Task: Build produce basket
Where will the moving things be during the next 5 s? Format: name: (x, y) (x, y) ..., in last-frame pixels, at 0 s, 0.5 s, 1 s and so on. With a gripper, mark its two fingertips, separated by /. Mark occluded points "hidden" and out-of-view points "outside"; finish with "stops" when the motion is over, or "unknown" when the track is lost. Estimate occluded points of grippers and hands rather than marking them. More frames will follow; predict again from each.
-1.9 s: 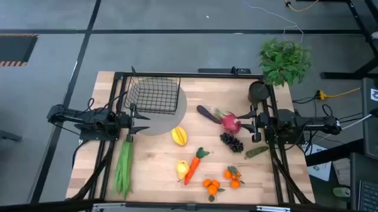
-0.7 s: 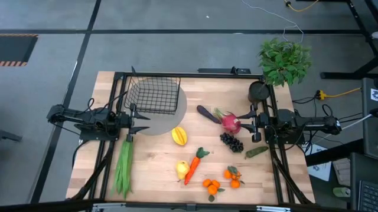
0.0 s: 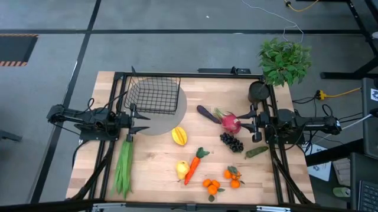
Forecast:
robot's left gripper: (151, 120)/(150, 127) (151, 120)/(150, 127) (150, 119)/(150, 127) (150, 117)/(151, 124) (150, 118)/(150, 125) (150, 117)/(150, 123) (150, 117)/(150, 123) (150, 117)/(150, 123) (150, 116)/(150, 122) (148, 112)/(148, 118) (148, 111)/(148, 117)
robot's right gripper: (237, 124)/(237, 118) (238, 123)/(237, 118) (237, 124)/(236, 119) (237, 125)/(236, 120) (237, 125)/(237, 119) (237, 125)/(237, 119) (237, 125)/(236, 120) (238, 127)/(236, 121) (238, 127)/(236, 122) (244, 127)/(241, 122) (239, 134)/(239, 129)

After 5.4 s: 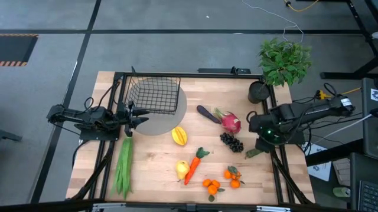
yellow starfruit: (179, 136) (179, 136) (179, 136) (179, 136) (179, 136) (179, 136) (179, 136) (180, 136) (183, 135) (187, 134) (188, 134)
robot's left gripper: (149, 112)/(149, 118) (149, 112)/(149, 118) (149, 112)/(149, 118) (149, 112)/(149, 117) (161, 123)/(159, 129) (187, 130)/(186, 137) (183, 127)/(182, 133) (181, 130)/(179, 136) (182, 129)/(180, 135) (188, 129)/(187, 133) (190, 127)/(190, 129)
robot's right gripper: (257, 150)/(258, 145) (255, 152)/(257, 147) (254, 152)/(255, 146) (251, 155)/(251, 149) (248, 158)/(248, 152) stops

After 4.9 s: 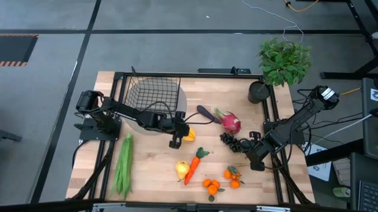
yellow starfruit: (188, 134) (188, 134) (188, 134) (188, 134) (188, 134) (189, 132) (189, 130) (187, 117) (184, 104) (173, 98) (160, 94)
robot's left gripper: (189, 131)/(189, 131) (194, 123)/(194, 124) (193, 115)/(194, 120) (193, 114)/(195, 122) (189, 126)/(189, 133) (188, 128)/(188, 135) (188, 127)/(188, 133) (190, 132)/(190, 133) (192, 107)/(192, 108) (173, 93)/(174, 94) (173, 94)/(176, 97)

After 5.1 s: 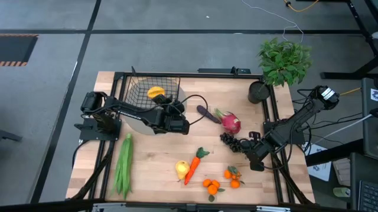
orange carrot: (194, 164) (194, 164) (194, 164) (194, 163) (189, 159) (180, 151) hidden hidden (176, 152) (178, 151) hidden
yellow pear: (182, 170) (182, 170) (182, 170) (180, 169) (173, 172) (165, 176) (169, 172) (171, 170) stops
robot's left gripper: (175, 95)/(178, 99) (203, 129)/(204, 134) (200, 158)/(200, 163) (198, 158)/(199, 163) (194, 151)/(196, 156) (191, 142)/(193, 146) (191, 147)/(193, 152) (191, 147)/(192, 152) (189, 150)/(190, 155) (194, 148)/(194, 148) (200, 131)/(200, 131)

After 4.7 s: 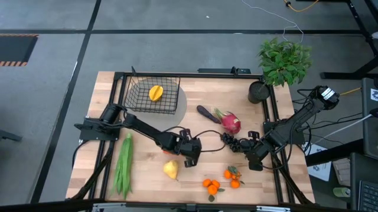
orange carrot: (179, 150) hidden (158, 102) (149, 92) (148, 99) (146, 101) stops
robot's left gripper: (197, 147)/(197, 147) (197, 117)/(197, 117) (173, 85)/(173, 85) (159, 84)/(159, 86) (158, 78)/(159, 84) (158, 86)/(160, 94) (166, 85)/(169, 93) (192, 91)/(195, 100) (188, 99)/(190, 107) (164, 101)/(168, 109) (208, 109)/(208, 117)

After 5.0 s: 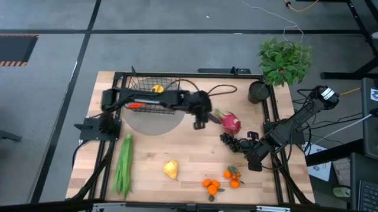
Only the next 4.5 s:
purple eggplant: (208, 114) (209, 115) (209, 113) (197, 105) hidden hidden hidden hidden hidden (148, 93)
robot's left gripper: (208, 109)/(208, 117) (208, 111)/(207, 118) (203, 116)/(204, 122) (196, 99)/(198, 103) (164, 88)/(166, 92) (154, 81)/(157, 90) (154, 79)/(157, 88) (155, 97)/(159, 105) (147, 97)/(153, 106) (151, 116)/(155, 124)

